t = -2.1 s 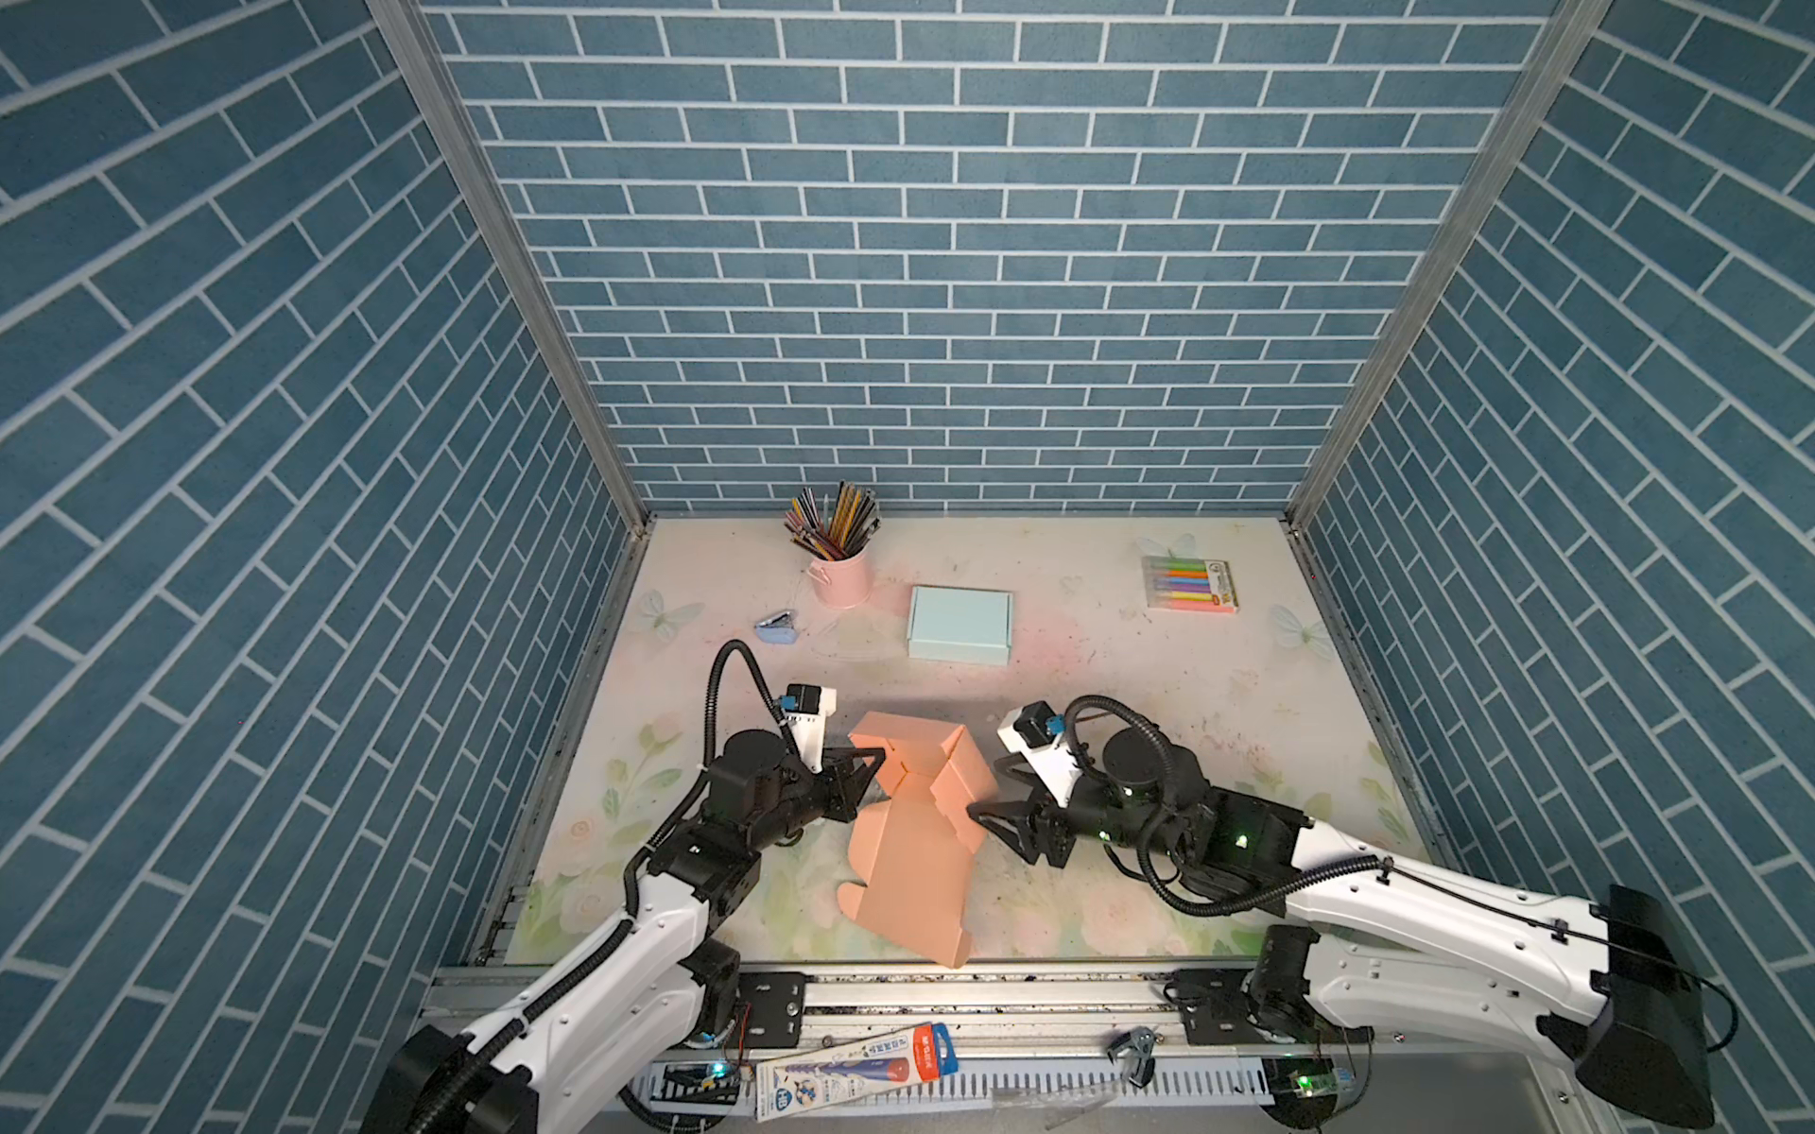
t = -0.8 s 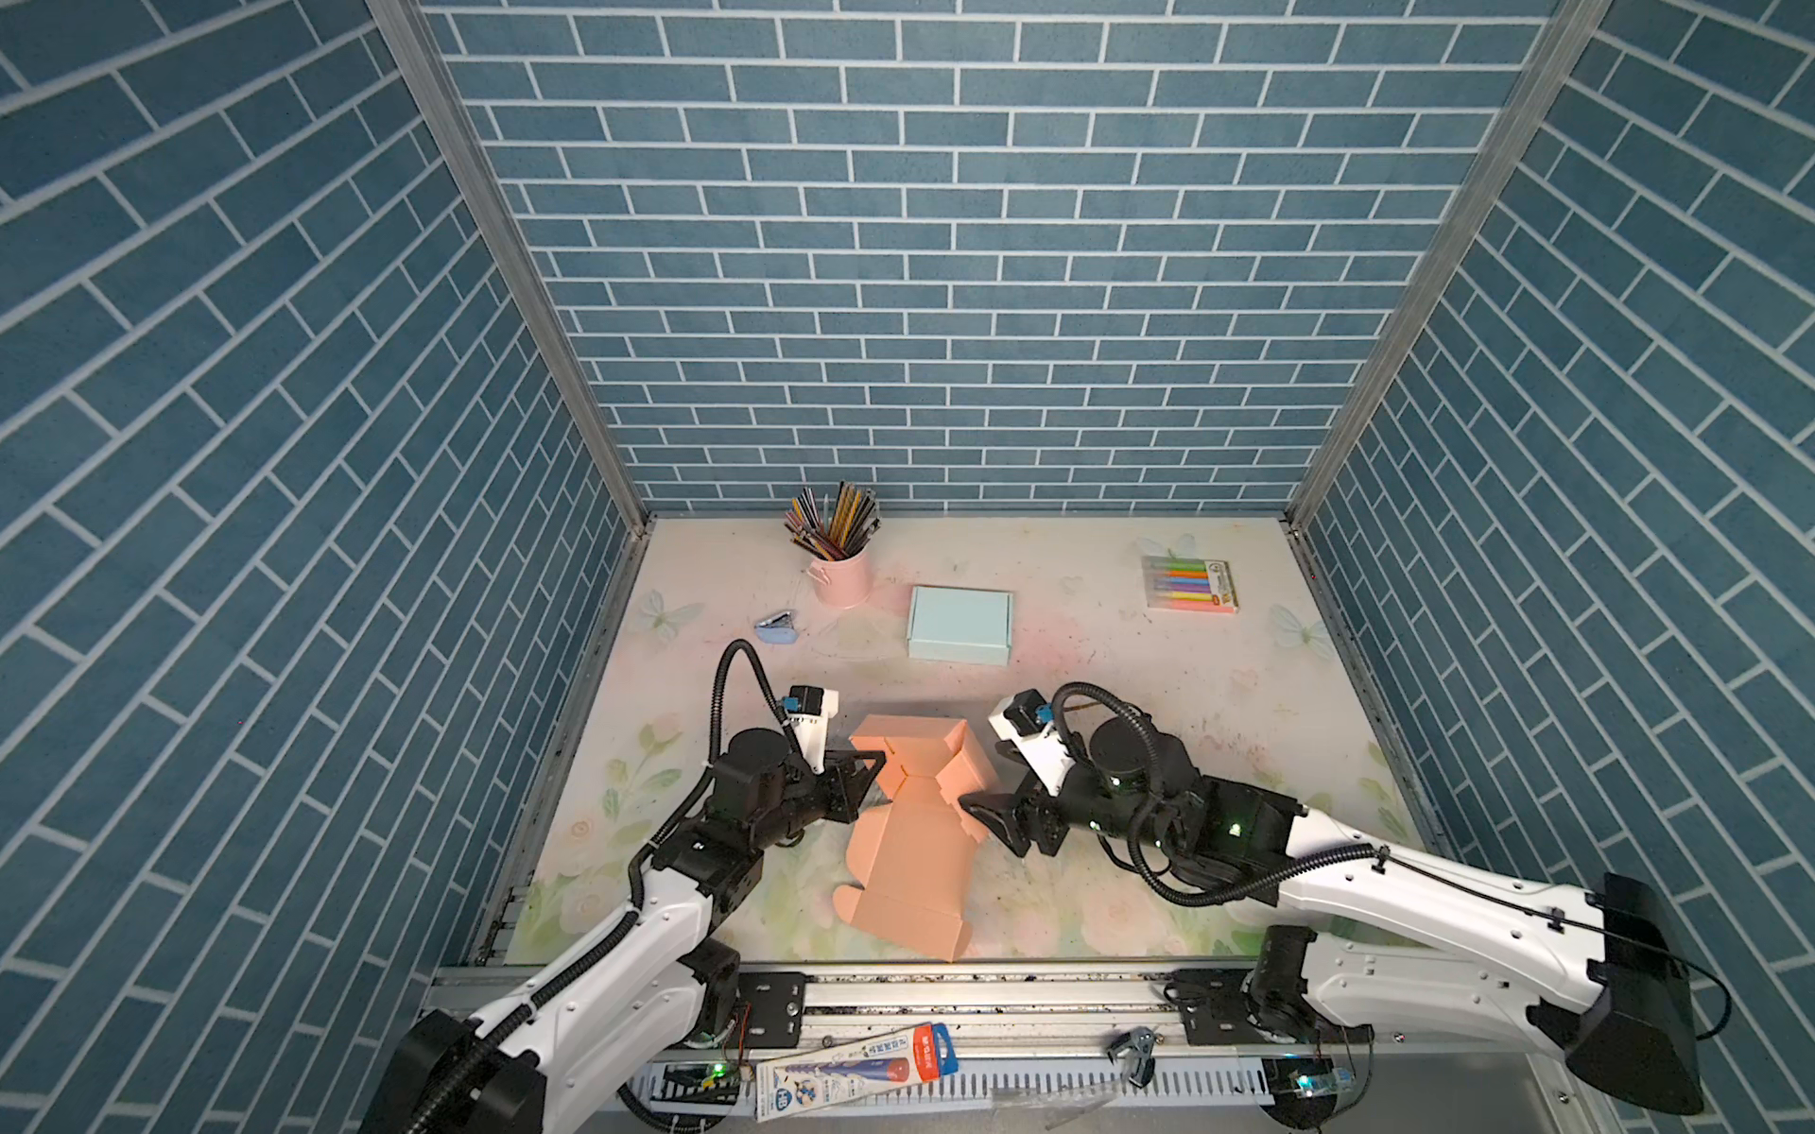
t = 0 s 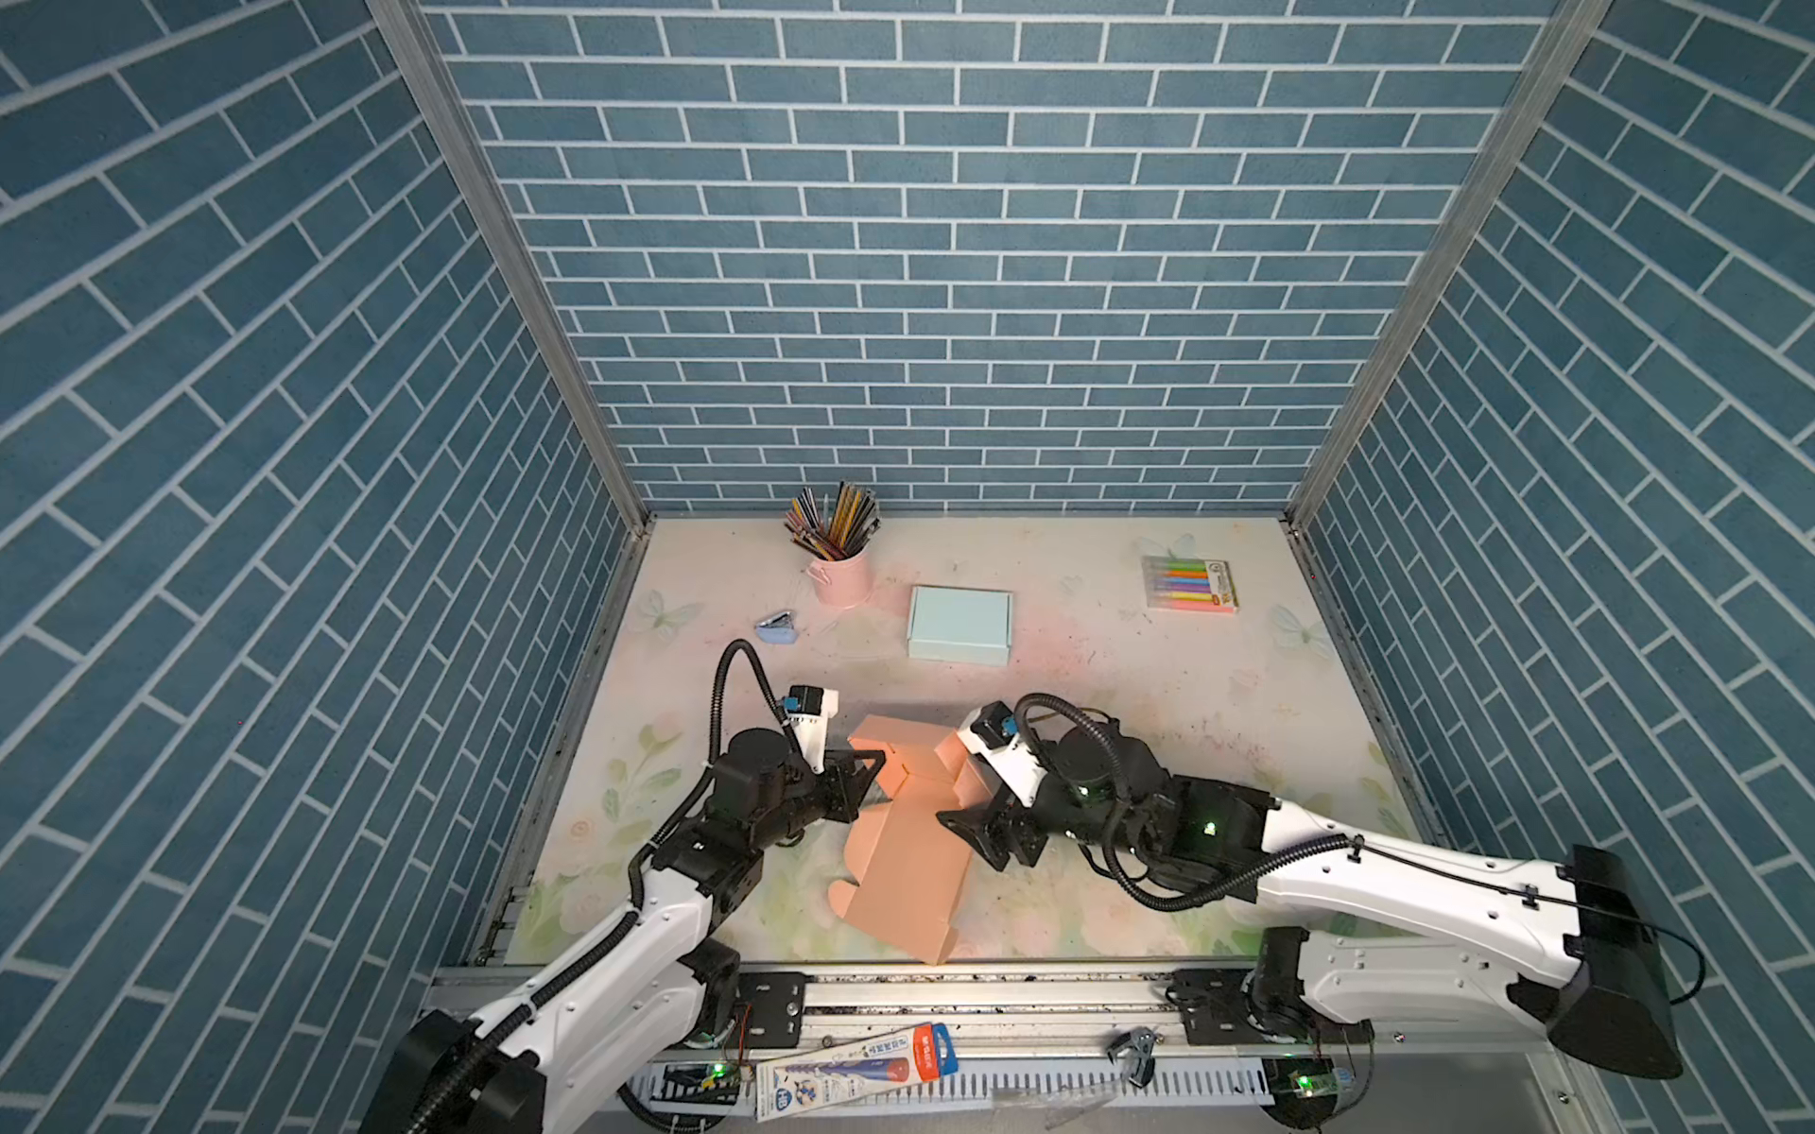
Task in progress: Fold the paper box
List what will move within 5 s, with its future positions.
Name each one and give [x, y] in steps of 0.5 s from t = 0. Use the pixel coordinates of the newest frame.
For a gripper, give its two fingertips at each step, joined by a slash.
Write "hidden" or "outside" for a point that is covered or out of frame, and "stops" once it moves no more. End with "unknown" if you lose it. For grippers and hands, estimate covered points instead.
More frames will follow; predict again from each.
robot's right gripper: [940, 816]/[976, 758] [961, 822]/[997, 754] [1001, 806]/[1032, 753] [990, 809]/[1015, 766] [977, 818]/[1005, 767] [965, 806]/[995, 757] [958, 804]/[991, 756] [970, 789]/[993, 756] [961, 782]/[985, 750] [959, 770]/[992, 740] [946, 793]/[993, 749]

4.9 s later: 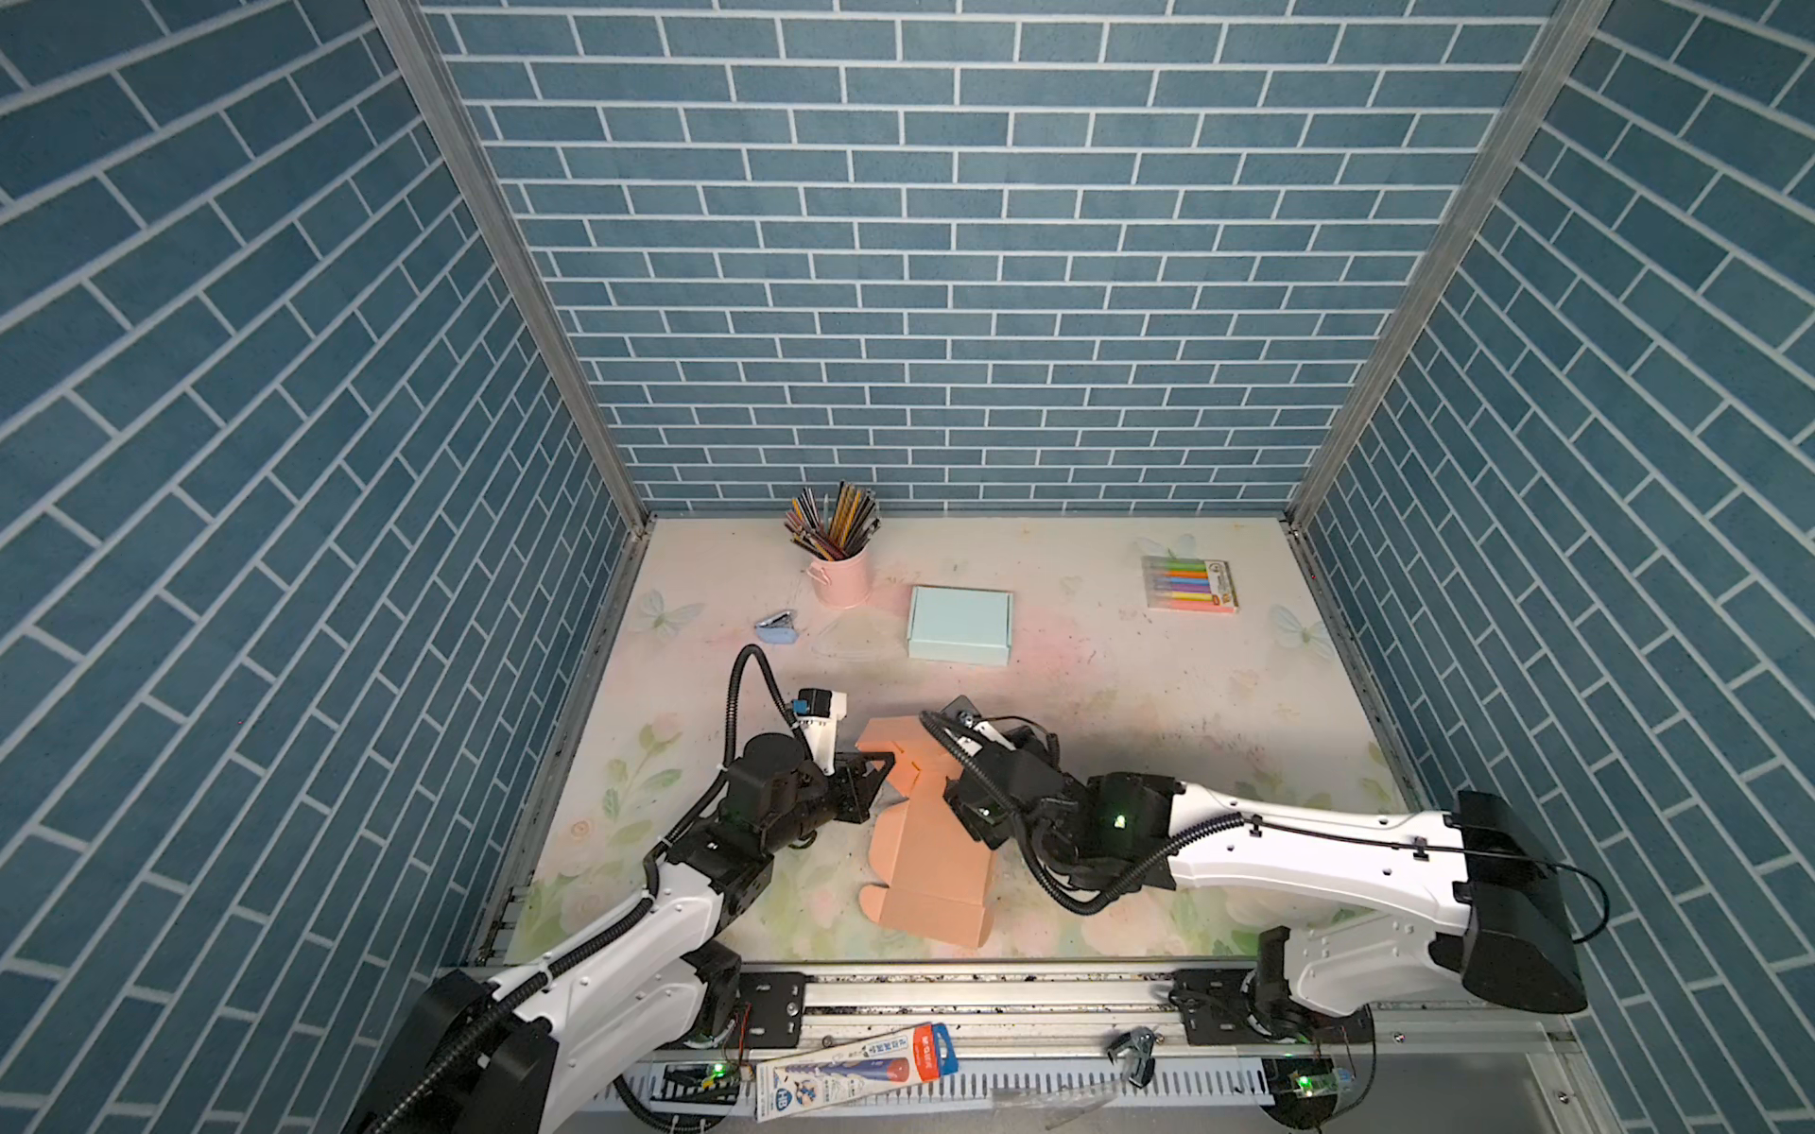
salmon paper box: [933, 825] [939, 828] [942, 833] [942, 831] [938, 824] [934, 818] [940, 818] [948, 819] [966, 822] [987, 826] [989, 828]
robot's left gripper: [891, 758]/[893, 759] [891, 760]/[894, 761] [892, 763]/[895, 763] [894, 761]/[897, 762] [893, 762]/[896, 762] [887, 757]/[890, 757] [888, 758]/[891, 758] [896, 761]/[899, 761] [911, 766]/[915, 766] [930, 768]/[933, 769] [930, 767]/[933, 768]
robot's right gripper: [949, 779]/[995, 741] [984, 806]/[1040, 748] [1020, 785]/[1062, 733] [997, 800]/[1016, 770] [984, 784]/[1002, 761] [963, 771]/[991, 746] [971, 750]/[996, 733] [994, 741]/[1003, 735] [1018, 737]/[1023, 734] [1043, 735]/[1047, 734] [1051, 737]/[1060, 735]

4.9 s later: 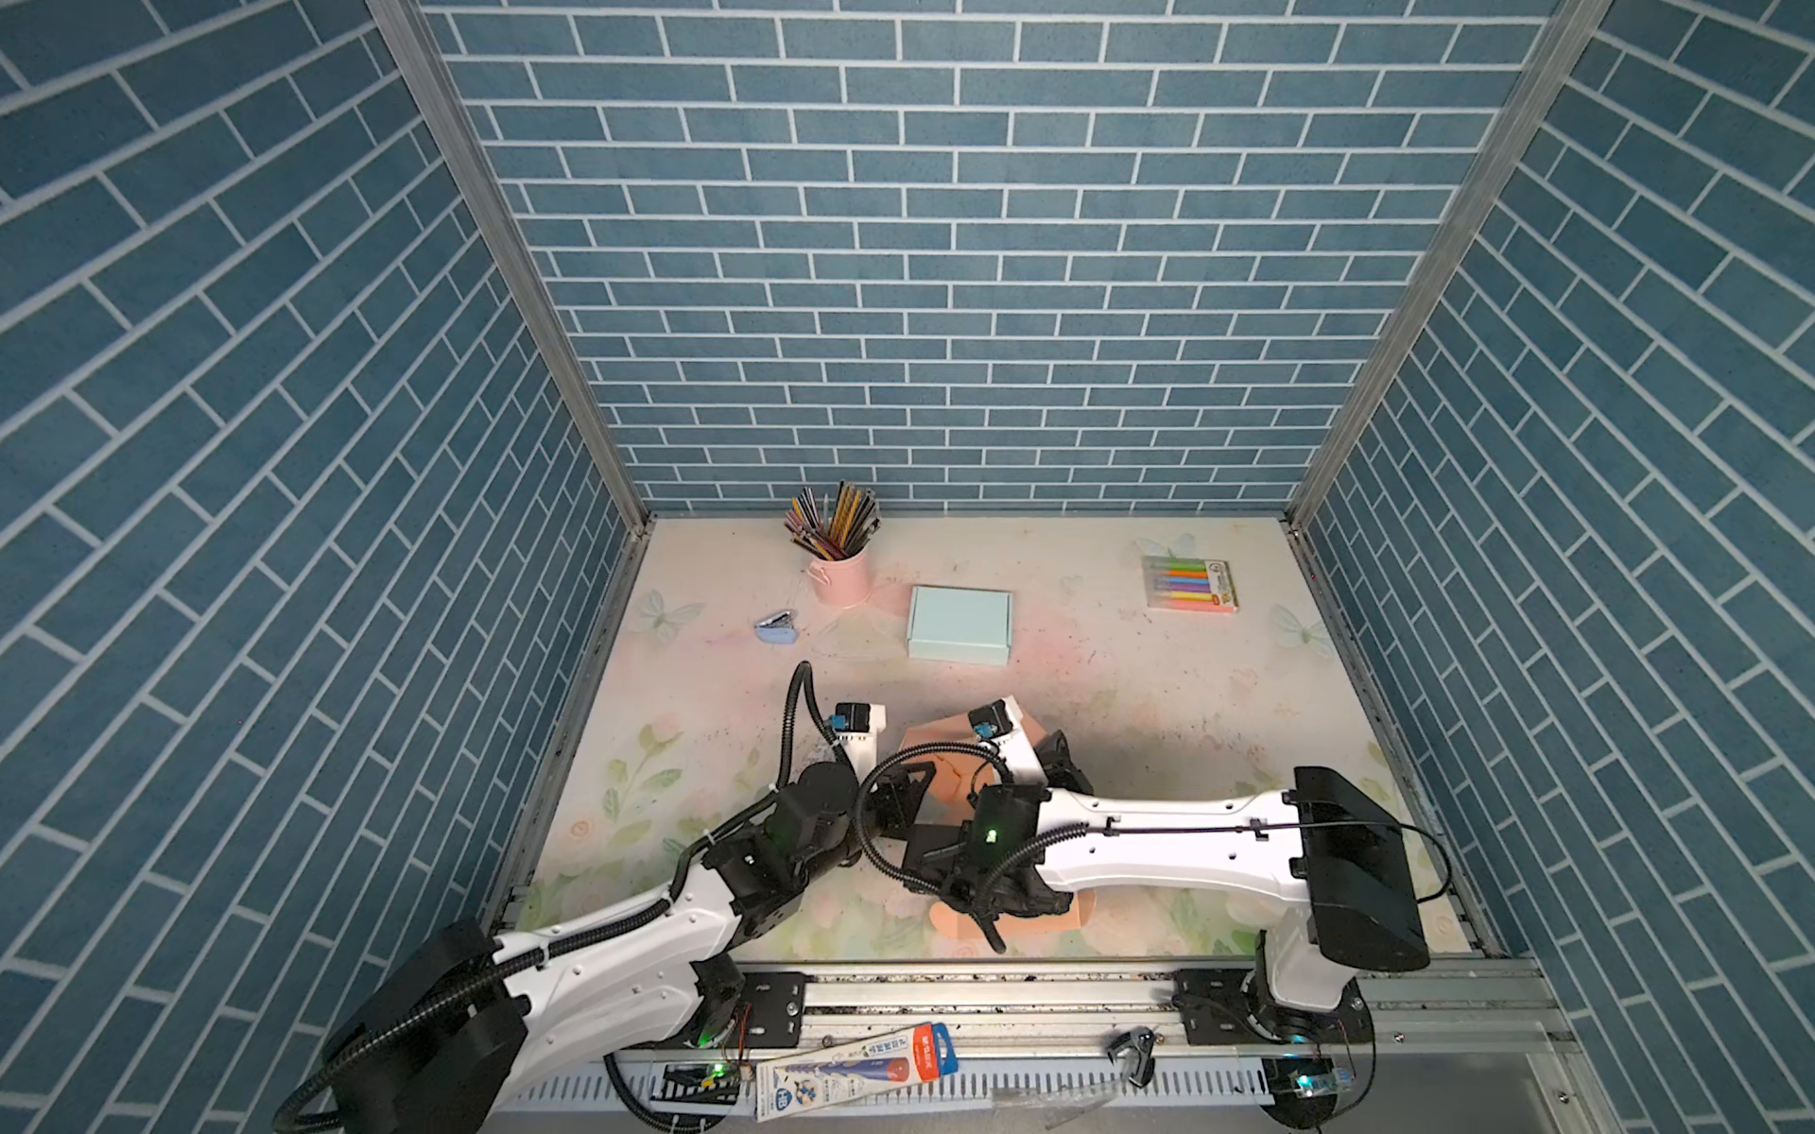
robot's right gripper: [1050, 736]/[1062, 732] [1053, 738]/[1057, 737] [1036, 744]/[1065, 734] [971, 783]/[1040, 742] [1001, 783]/[1066, 742] [1045, 792]/[1087, 762] [1016, 797]/[1036, 780] [997, 777]/[1023, 758] [1007, 754]/[1020, 746] [1019, 736]/[1022, 734] [1021, 743]/[1031, 738]

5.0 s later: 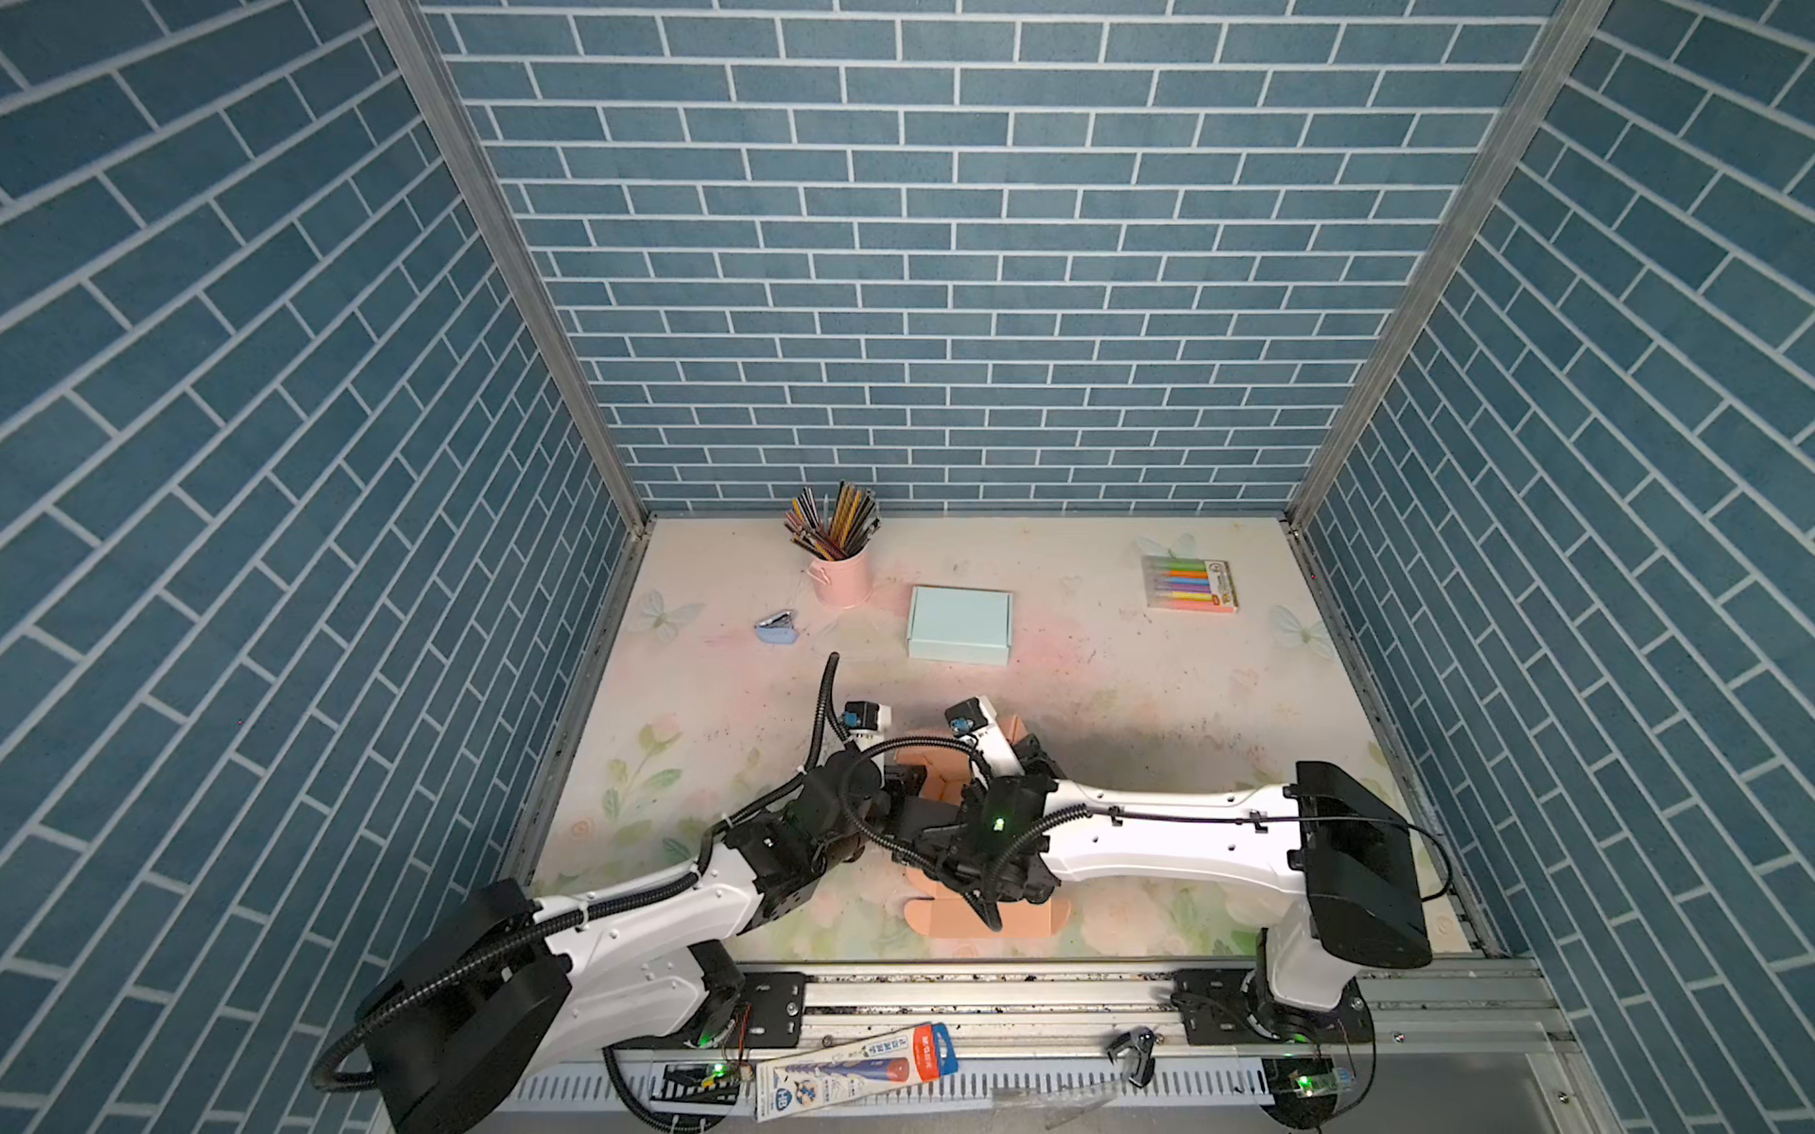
salmon paper box: [973, 822] [977, 827] [972, 833] [966, 838] [963, 842] [960, 845] [959, 848] stops
robot's right gripper: [1021, 743]/[1031, 738] [1022, 747]/[1036, 742] [991, 771]/[1041, 751] [986, 763]/[1055, 733] [986, 757]/[1043, 730] [962, 789]/[1013, 758] [966, 793]/[1012, 764] [974, 787]/[1009, 765] [970, 791]/[995, 774] stops

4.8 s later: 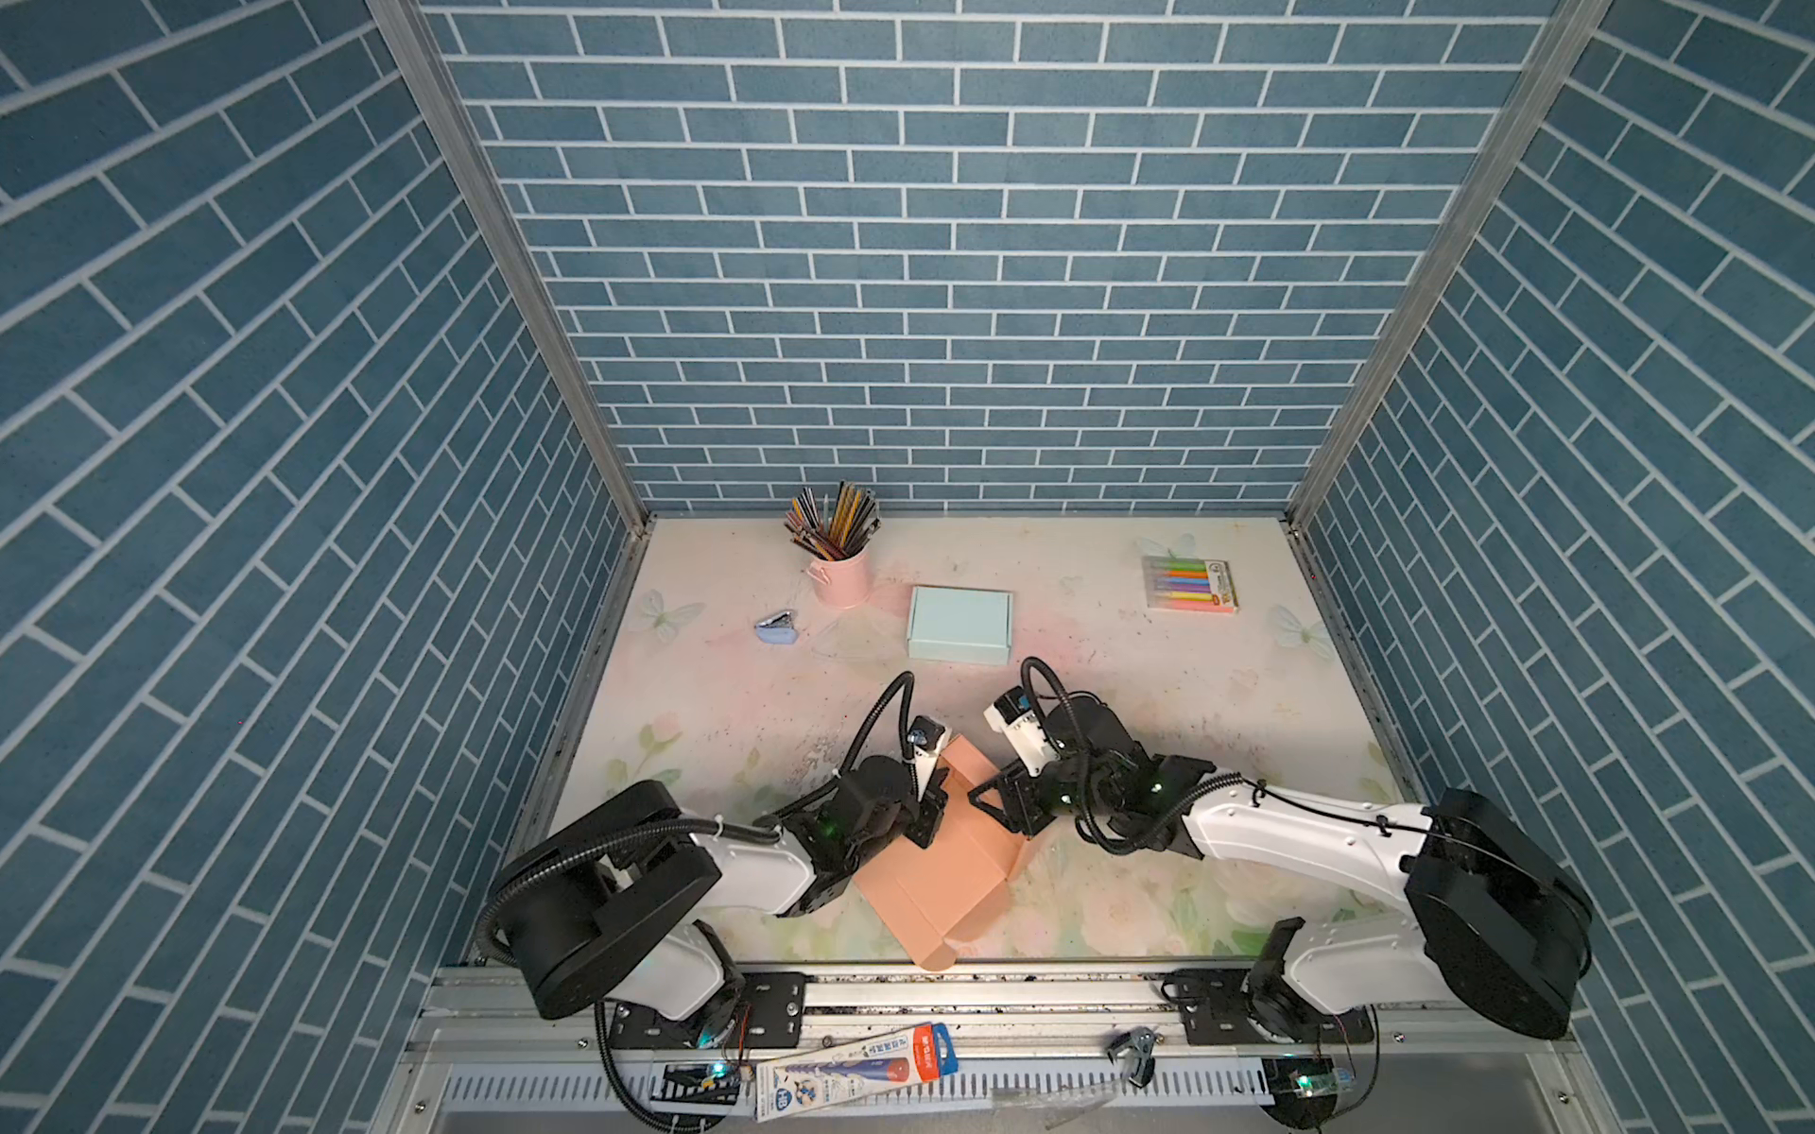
salmon paper box: [944, 848] [946, 858] [951, 860] [963, 837] [968, 821] [967, 821] [971, 822] [978, 823] [976, 815] stops
robot's left gripper: [944, 770]/[947, 772] [944, 773]/[952, 778] [941, 780]/[953, 788] [935, 795]/[954, 807] [887, 774]/[922, 780] [864, 829]/[902, 826] [899, 834]/[913, 831] [910, 827]/[912, 827] [904, 819]/[906, 819] [908, 777]/[910, 778] [938, 776]/[940, 777]
robot's right gripper: [969, 800]/[990, 785] [976, 809]/[1000, 793] [981, 803]/[1006, 788] [1002, 794]/[1026, 784] [1013, 788]/[1035, 781] [1019, 790]/[1039, 783] [1019, 788]/[1040, 781] [1017, 788]/[1045, 779] [1031, 793]/[1071, 777] [1067, 771]/[1113, 745] [1017, 770]/[1046, 711]

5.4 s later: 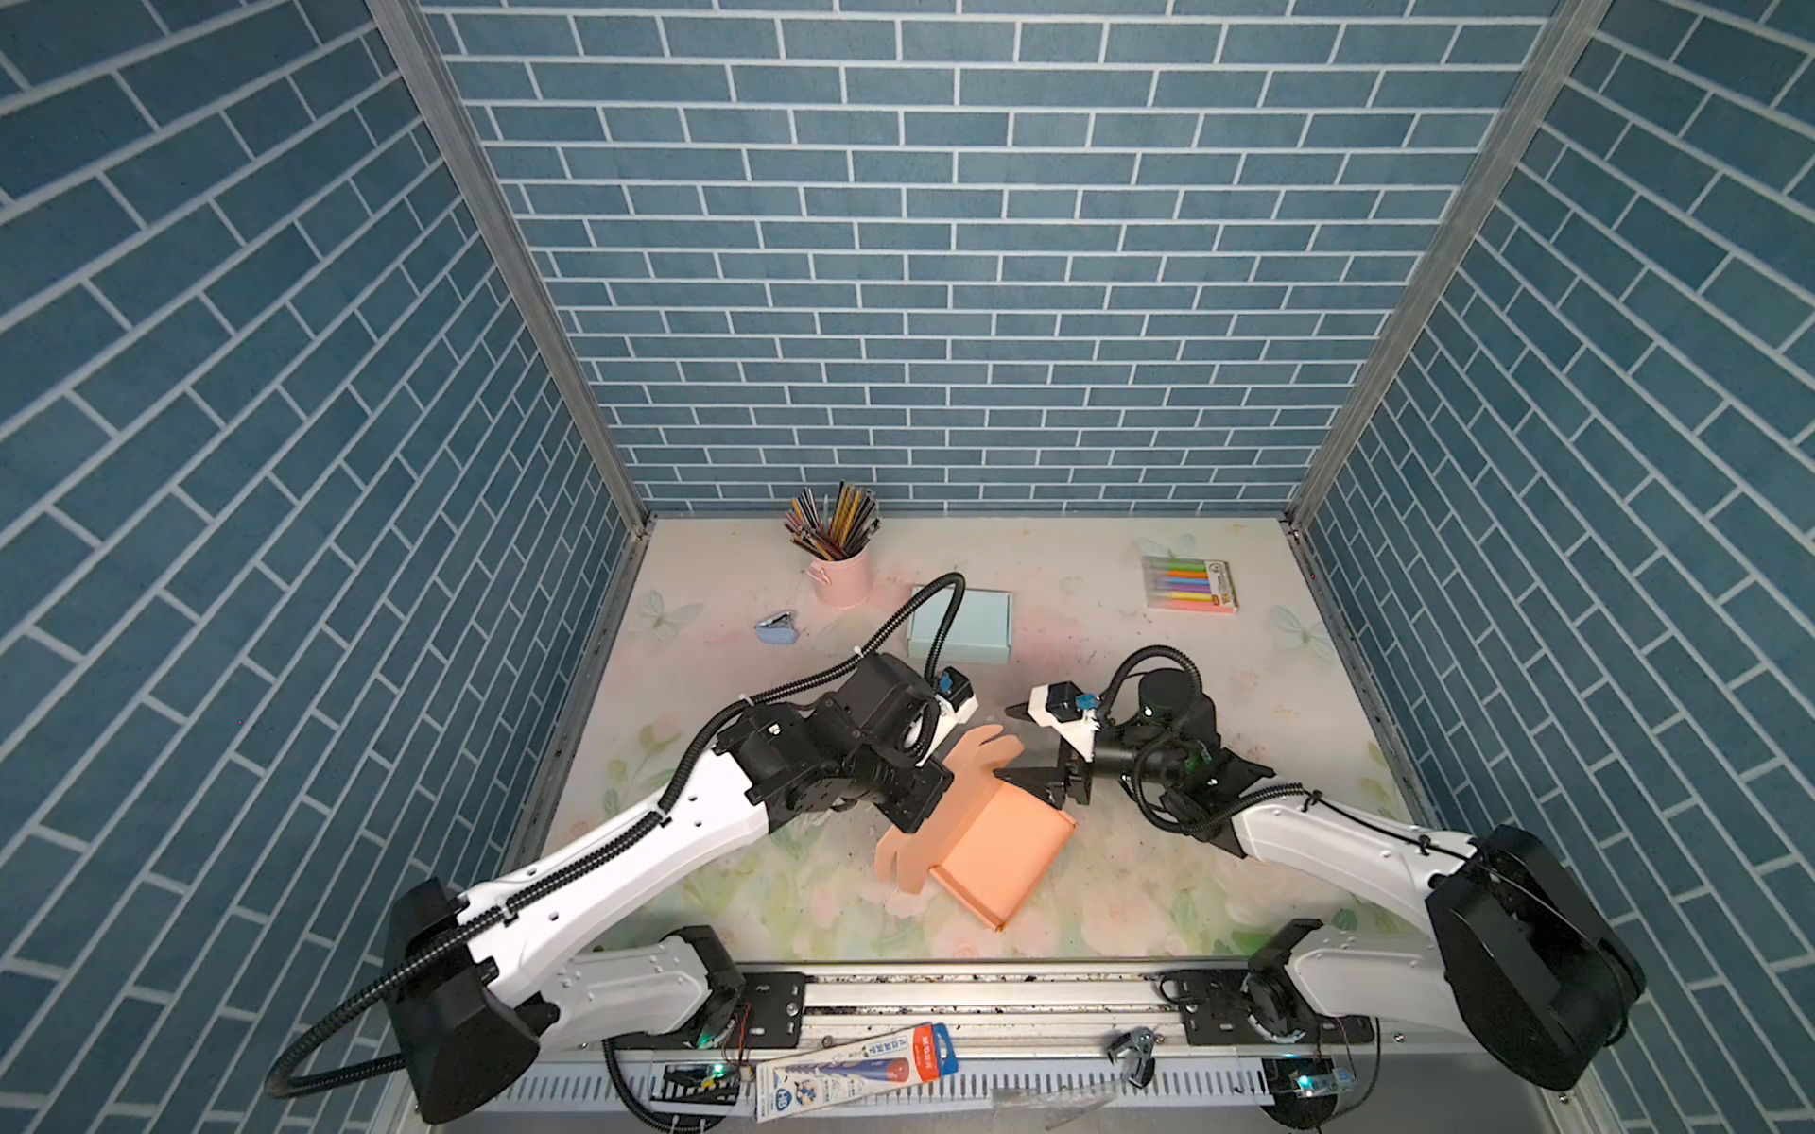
salmon paper box: [978, 828] [977, 824] [976, 817] [979, 814] [984, 814] [984, 804] [984, 795] [976, 782] [964, 770] [962, 780] [964, 794]
robot's left gripper: [943, 785]/[944, 787] [942, 779]/[944, 780] [916, 754]/[954, 787] [872, 773]/[923, 796] [890, 787]/[927, 801] [900, 808]/[917, 815] [912, 811]/[913, 812] [904, 771]/[905, 772] [906, 749]/[908, 749] [904, 766]/[905, 766] [912, 782]/[913, 783]
robot's right gripper: [995, 770]/[1007, 714] [994, 754]/[996, 739] [1000, 744]/[1000, 743] [1020, 749]/[1020, 747] [1028, 746]/[1028, 745] [1034, 741]/[1035, 740] [1037, 738]/[1038, 737] [1026, 742]/[1029, 737] [1014, 738]/[1021, 732] [1006, 750]/[1013, 744] [1018, 774]/[1025, 767]

